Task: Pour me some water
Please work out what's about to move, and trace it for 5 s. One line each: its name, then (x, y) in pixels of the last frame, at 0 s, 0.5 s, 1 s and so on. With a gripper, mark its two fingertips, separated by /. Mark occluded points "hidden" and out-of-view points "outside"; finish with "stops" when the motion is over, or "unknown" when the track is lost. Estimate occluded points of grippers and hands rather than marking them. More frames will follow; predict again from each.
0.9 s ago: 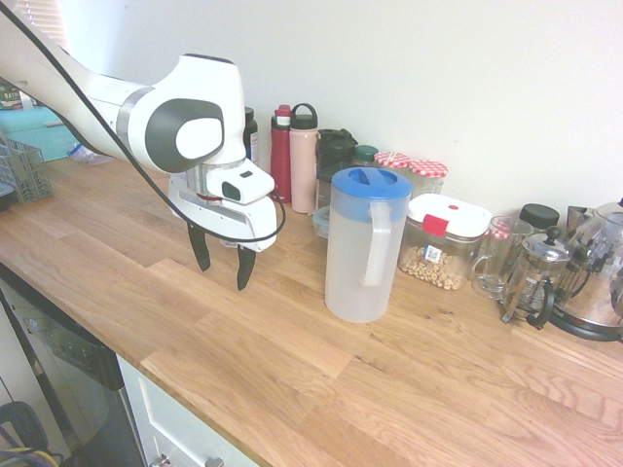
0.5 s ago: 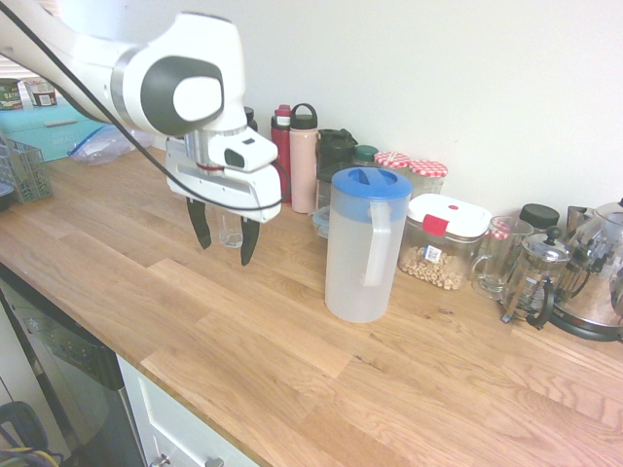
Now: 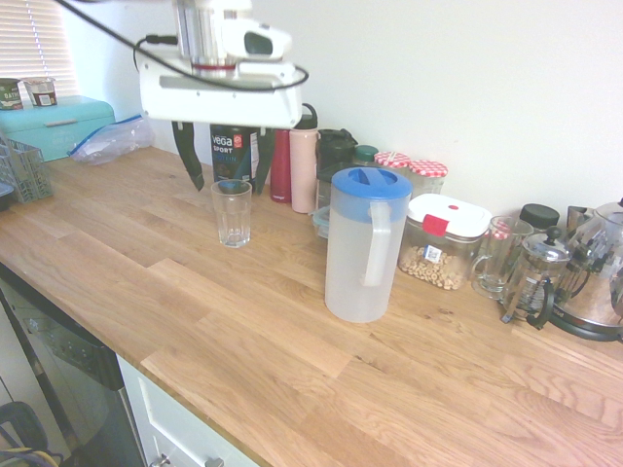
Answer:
translucent pitcher with blue lid: (365, 243) (365, 243) (365, 243) (365, 243) (365, 243) (364, 245) (360, 245) (329, 225) (288, 197) (247, 169) (248, 180)
white robot gripper with black fingers: (200, 191)/(258, 195) (267, 156)/(335, 150) (306, 190)/(372, 187) (343, 228)/(406, 230) (351, 238)/(400, 241) (354, 240)/(384, 240) (359, 244)/(383, 240) (332, 217)/(354, 211) (292, 178)/(313, 170) (252, 140)/(272, 130) (250, 143)/(270, 132)

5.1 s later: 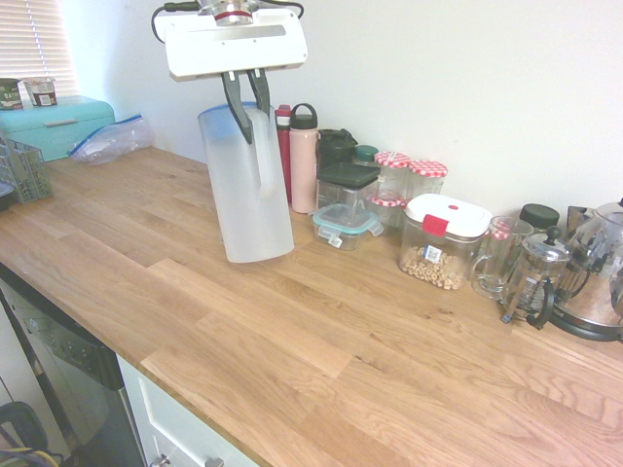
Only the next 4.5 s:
translucent pitcher with blue lid: (248, 182) (242, 195) (250, 205) (259, 214) (260, 201) (263, 180) (314, 187) (370, 223) (392, 245) (384, 260)
white robot gripper with black fingers: (250, 144)/(270, 132) (242, 154)/(261, 141) (250, 164)/(266, 151) (258, 173)/(273, 160) (261, 161)/(276, 147) (265, 140)/(282, 127) (305, 156)/(328, 155) (346, 201)/(373, 212) (356, 224)/(380, 243) (348, 239)/(370, 259)

